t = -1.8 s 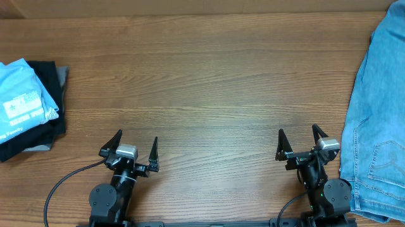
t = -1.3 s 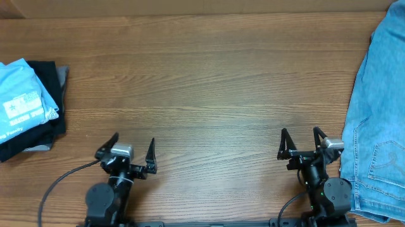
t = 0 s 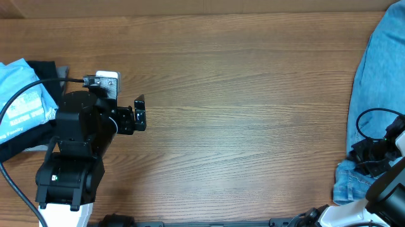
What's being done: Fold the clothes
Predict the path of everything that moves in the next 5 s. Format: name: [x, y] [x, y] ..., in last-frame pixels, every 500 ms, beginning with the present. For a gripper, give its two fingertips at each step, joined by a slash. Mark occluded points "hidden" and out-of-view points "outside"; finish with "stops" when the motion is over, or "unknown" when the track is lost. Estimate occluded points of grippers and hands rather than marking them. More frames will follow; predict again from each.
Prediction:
blue denim jeans: [379, 116] [342, 105] [305, 93] [298, 91] [292, 93] [263, 105] [220, 112] [199, 113] [216, 111] [224, 115] [224, 115]
robot's left gripper: [103, 94]/[142, 98] [102, 88]/[142, 92] [191, 102]/[214, 117] [229, 171]/[257, 165] [236, 177]/[256, 166] [217, 135]/[217, 135] [102, 125]/[103, 125] [104, 120]/[106, 118] [101, 120]/[103, 117] [93, 109]/[97, 104] [141, 84]/[147, 83]
robot's right gripper: [349, 162]/[355, 170] [219, 120]/[233, 121] [349, 74]/[381, 95] [350, 77]/[381, 99] [348, 76]/[379, 99] [348, 76]/[379, 98] [350, 69]/[381, 89] [307, 61]/[329, 69] [359, 84]/[359, 84] [382, 121]/[382, 121] [369, 109]/[373, 113]

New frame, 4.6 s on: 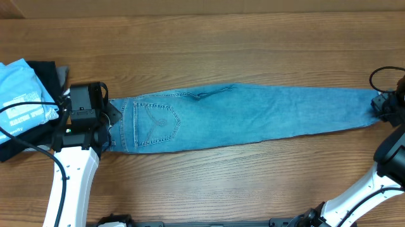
blue denim jeans: [224, 115] [224, 115] [224, 115] [222, 106] [220, 97] [218, 92] [218, 94] [217, 95] stops
robot's left gripper: [97, 118]/[104, 110] [181, 91]/[186, 93] [194, 87]/[208, 96] [199, 83]/[200, 83] [158, 62]/[181, 67] [116, 94]/[127, 89] [118, 104]/[122, 102] [115, 96]/[116, 96] [116, 97]/[116, 97] [115, 97]/[116, 97] [95, 107]/[119, 97]
robot's right gripper: [382, 119]/[382, 119] [366, 107]/[370, 111] [363, 105]/[368, 110] [363, 105]/[368, 110] [360, 104]/[366, 110] [359, 103]/[366, 110] [362, 108]/[362, 109] [372, 99]/[380, 106] [363, 107]/[371, 114] [359, 111]/[364, 117] [369, 102]/[369, 102]

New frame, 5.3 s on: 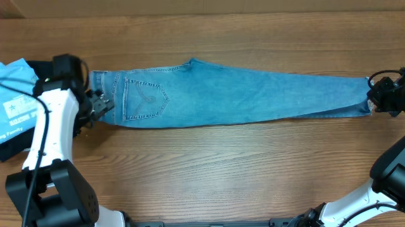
blue denim jeans: [215, 96] [215, 96] [211, 86] [208, 79] [206, 79] [209, 85] [215, 99] [222, 112] [225, 120] [225, 120] [213, 117]
robot's left gripper: [82, 129]/[105, 110] [99, 111]/[100, 110] [71, 65]/[71, 65] [86, 66]/[90, 62] [86, 110]/[100, 102] [90, 102]/[104, 94] [108, 137]/[109, 137] [113, 152]/[113, 151] [99, 152]/[113, 140] [102, 139]/[110, 131] [84, 76]/[85, 75]
robot's right gripper: [370, 97]/[370, 97] [370, 98]/[370, 98] [382, 67]/[382, 67] [342, 55]/[365, 72] [329, 96]/[347, 108] [339, 106]/[339, 106] [355, 123]/[355, 123] [368, 137]/[368, 138] [381, 104]/[391, 116] [376, 102]/[385, 112] [376, 102]/[384, 112]

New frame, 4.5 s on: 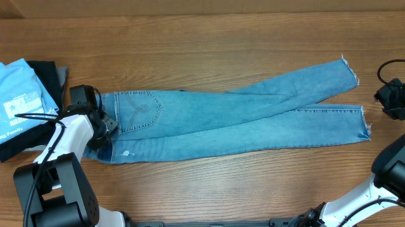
blue denim jeans: [225, 120] [213, 117] [210, 116] stops
robot's left gripper: [102, 139]/[110, 131] [84, 76]/[85, 75] [110, 80]/[118, 76] [202, 116]/[207, 125] [212, 120]/[214, 123] [231, 121]/[231, 123] [240, 111]/[240, 112] [192, 91]/[196, 93] [83, 119]/[92, 111] [80, 119]/[92, 111] [77, 116]/[89, 107]
robot's right gripper: [376, 102]/[385, 112] [376, 102]/[384, 112] [375, 102]/[383, 112] [372, 100]/[380, 110] [371, 100]/[379, 109] [371, 100]/[379, 109] [371, 100]/[379, 110] [371, 100]/[379, 110] [368, 102]/[378, 113] [367, 104]/[377, 115] [366, 105]/[376, 116]

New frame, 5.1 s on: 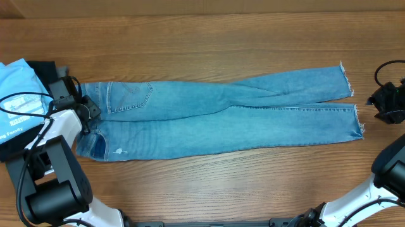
blue denim jeans: [209, 116] [209, 116] [208, 115] [203, 108] [202, 107] [205, 106] [207, 105] [209, 105] [211, 105] [210, 106] [206, 109]
robot's left gripper: [79, 117]/[91, 108] [73, 135]/[92, 120] [92, 110]/[97, 103] [84, 77]/[97, 61] [102, 104]/[117, 90] [102, 106]/[117, 94] [100, 105]/[115, 96] [95, 103]/[111, 90] [96, 83]/[102, 74] [77, 81]/[77, 81] [74, 81]/[74, 81]
robot's right gripper: [366, 106]/[376, 117] [366, 106]/[376, 117] [366, 107]/[376, 118] [365, 109]/[375, 120] [320, 92]/[335, 100] [328, 97]/[343, 106] [347, 86]/[347, 86] [360, 56]/[360, 56] [358, 61]/[358, 61] [359, 66]/[359, 66] [365, 73]/[365, 73]

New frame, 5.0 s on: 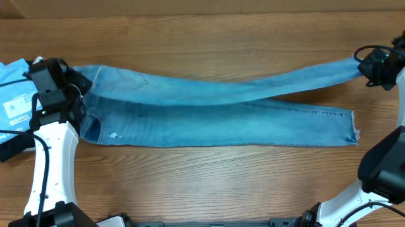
blue denim jeans: [206, 109] [204, 105] [202, 102] [201, 102] [201, 105] [202, 111] [202, 118] [201, 125] [196, 116] stops
robot's left gripper: [74, 81]/[74, 81] [94, 73]/[113, 55] [105, 117]/[111, 114] [113, 143]/[117, 141] [98, 134]/[116, 122] [101, 140]/[112, 133] [108, 146]/[111, 143] [86, 129]/[100, 116] [89, 64]/[91, 62] [135, 90]/[135, 90] [136, 90]/[136, 90]
robot's right gripper: [365, 73]/[365, 73] [335, 65]/[356, 82] [312, 108]/[326, 116] [315, 132]/[328, 141] [327, 138]/[339, 148] [327, 138]/[339, 148] [345, 143]/[355, 156] [371, 115]/[387, 133] [360, 103]/[374, 120] [325, 58]/[347, 67] [320, 56]/[335, 62]

